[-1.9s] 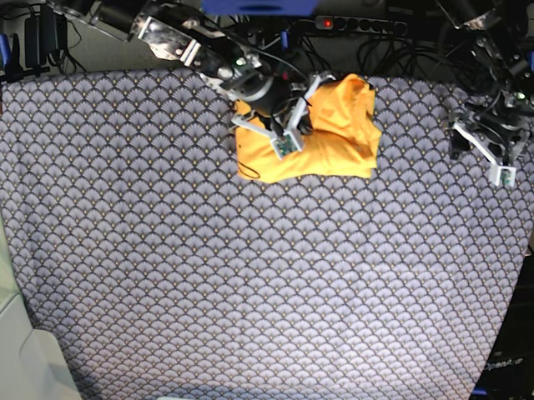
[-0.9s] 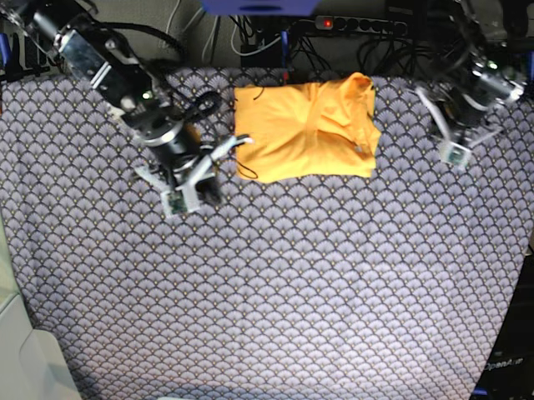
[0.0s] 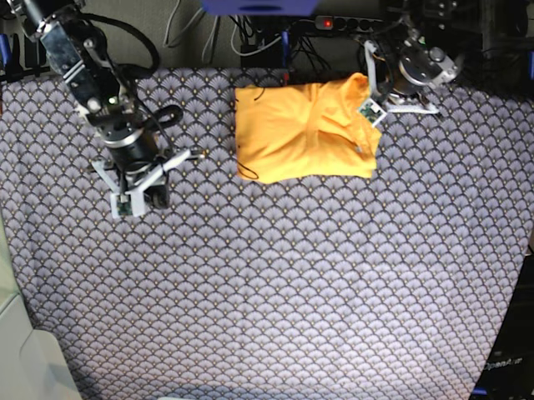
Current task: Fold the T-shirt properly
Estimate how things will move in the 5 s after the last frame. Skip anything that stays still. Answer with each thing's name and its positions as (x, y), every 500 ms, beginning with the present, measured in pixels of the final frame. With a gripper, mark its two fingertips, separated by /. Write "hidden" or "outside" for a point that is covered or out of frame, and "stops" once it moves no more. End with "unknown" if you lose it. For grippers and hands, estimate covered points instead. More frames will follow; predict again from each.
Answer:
yellow T-shirt: (305, 131) (305, 132) (292, 144) (268, 155) (261, 157) (261, 157) (269, 156) (265, 158) stops
robot's left gripper: (376, 94)/(376, 94) (374, 102)/(374, 102) (359, 132)/(359, 131) (333, 222)/(333, 222) (376, 147)/(376, 147) (325, 176)/(325, 176) (316, 194)/(316, 194) (294, 207)/(294, 207) (358, 238)/(358, 238) (430, 167)/(429, 167) (452, 145)/(452, 145)
robot's right gripper: (169, 206)/(167, 206) (168, 201)/(167, 202) (168, 203)/(167, 203) (167, 201)/(165, 201) (145, 208)/(144, 209) (185, 160)/(183, 160) (226, 121)/(225, 122) (218, 124)/(216, 125) (165, 163)/(164, 163) (254, 176)/(252, 177) (305, 172)/(304, 173)

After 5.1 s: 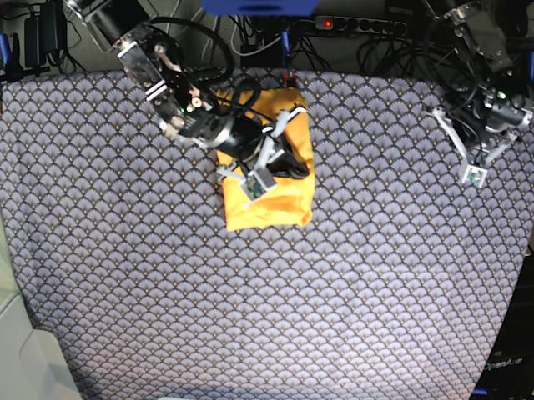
robot's right gripper: (306, 172)/(305, 173) (287, 166)/(286, 167) (297, 195)/(296, 196) (292, 222)/(291, 223) (282, 198)/(281, 199) (294, 141)/(293, 142) (289, 122)/(288, 123) (292, 97)/(291, 98) (291, 104)/(290, 105) (292, 112)/(291, 113) (286, 108)/(285, 109)

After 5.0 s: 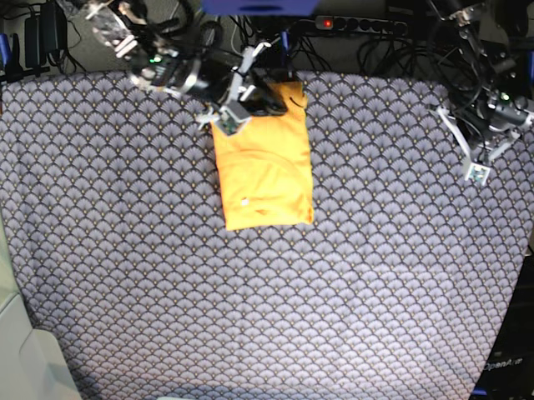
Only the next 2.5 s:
robot's left gripper: (454, 140)/(454, 140) (469, 131)/(469, 131) (440, 86)/(440, 86) (395, 30)/(395, 30) (353, 22)/(353, 22) (357, 22)/(357, 22)
robot's right gripper: (286, 108)/(285, 109) (203, 105)/(202, 106) (135, 54)/(134, 55) (117, 3)/(116, 3) outside outside

